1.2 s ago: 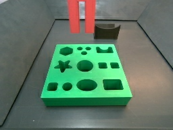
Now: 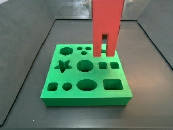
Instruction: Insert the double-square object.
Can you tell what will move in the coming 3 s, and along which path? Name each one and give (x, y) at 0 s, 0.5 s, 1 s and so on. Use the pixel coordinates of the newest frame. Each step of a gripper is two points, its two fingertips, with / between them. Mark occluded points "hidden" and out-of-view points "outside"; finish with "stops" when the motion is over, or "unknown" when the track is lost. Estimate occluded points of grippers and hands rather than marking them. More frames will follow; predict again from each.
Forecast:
red double-square peg: (106, 23) (111, 32) (116, 37) (121, 37) (118, 40) (115, 43) (116, 47)
gripper: (114, 17)/(98, 18) (116, 23)/(101, 23) (123, 29)/(108, 29) (128, 30)/(113, 30) (124, 33)/(109, 33) (122, 35)/(108, 35) (123, 44)/(110, 43)

